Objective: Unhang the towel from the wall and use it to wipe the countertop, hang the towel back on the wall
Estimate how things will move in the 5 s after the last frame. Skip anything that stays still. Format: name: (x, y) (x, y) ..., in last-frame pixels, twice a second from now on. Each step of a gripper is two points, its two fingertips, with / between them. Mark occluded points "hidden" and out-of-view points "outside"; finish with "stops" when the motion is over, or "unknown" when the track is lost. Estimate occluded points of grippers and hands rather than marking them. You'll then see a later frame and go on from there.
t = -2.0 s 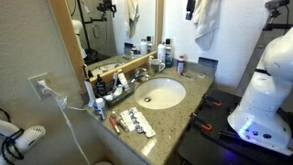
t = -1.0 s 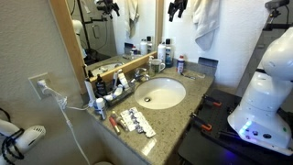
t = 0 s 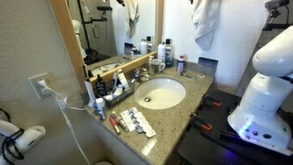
light grey towel: (206, 17) (206, 17) (207, 17) (208, 17) (209, 17) (196, 21) (179, 25) (167, 33) (159, 46) (151, 59) (146, 75)
gripper: outside/(192, 2) outside outside outside outside outside outside outside (144, 14)/(144, 14) (143, 23)/(143, 23) (139, 38)/(139, 38)

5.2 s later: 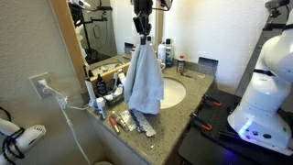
light grey towel: (145, 82) (154, 92) (157, 104) (156, 107) (155, 110) (155, 113) (157, 114) (160, 113) (163, 111) (156, 112) (152, 113)
red cosmetic tube: (114, 125) (114, 125) (114, 125) (114, 125) (114, 125) (114, 125) (114, 125) (114, 125) (114, 125) (114, 125) (108, 130)
slim clear bottle with silver cap: (120, 122) (120, 122) (120, 122) (120, 122) (120, 122) (120, 122) (120, 122) (120, 122) (120, 122) (120, 122) (112, 124)
gripper: (143, 45)/(143, 45) (159, 60)/(158, 60) (164, 77)/(164, 77) (162, 90)/(162, 90) (157, 99)/(156, 99) (154, 103)/(154, 103) (168, 103)/(168, 103) (187, 98)/(187, 98) (183, 97)/(183, 97) (156, 102)/(156, 103) (150, 106)/(150, 106)

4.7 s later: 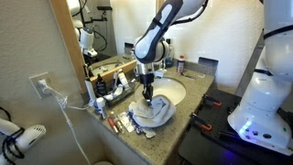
light grey towel: (152, 111) (153, 113) (156, 113) (160, 111) (158, 110) (154, 111) (156, 111) (158, 109) (155, 98) (165, 72) (168, 47)
red cosmetic tube: (113, 125) (108, 130) hidden hidden hidden hidden hidden hidden hidden hidden hidden
slim clear bottle with silver cap: (118, 123) (111, 127) (106, 135) hidden hidden hidden hidden hidden hidden hidden hidden
gripper: (150, 105)/(150, 105) (154, 106)/(154, 106) (173, 101)/(173, 101) (184, 94)/(184, 94) (163, 94)/(163, 94) (151, 98)/(151, 98) (165, 98)/(164, 98) (170, 88)/(170, 88) (166, 70)/(166, 70) (166, 46)/(165, 46) (166, 16)/(166, 16)

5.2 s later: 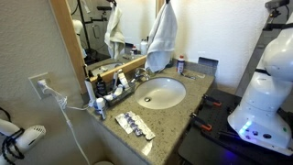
light grey towel: (163, 40) (179, 12) (187, 5) (208, 4) (214, 5) (213, 6) (212, 8) (211, 9) (208, 10) stops
gripper: (168, 1)/(168, 2) outside outside outside outside outside outside outside outside outside outside

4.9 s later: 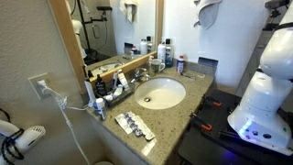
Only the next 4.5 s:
light grey towel: (207, 9) (206, 10) (205, 10) (204, 11) (202, 12) stops

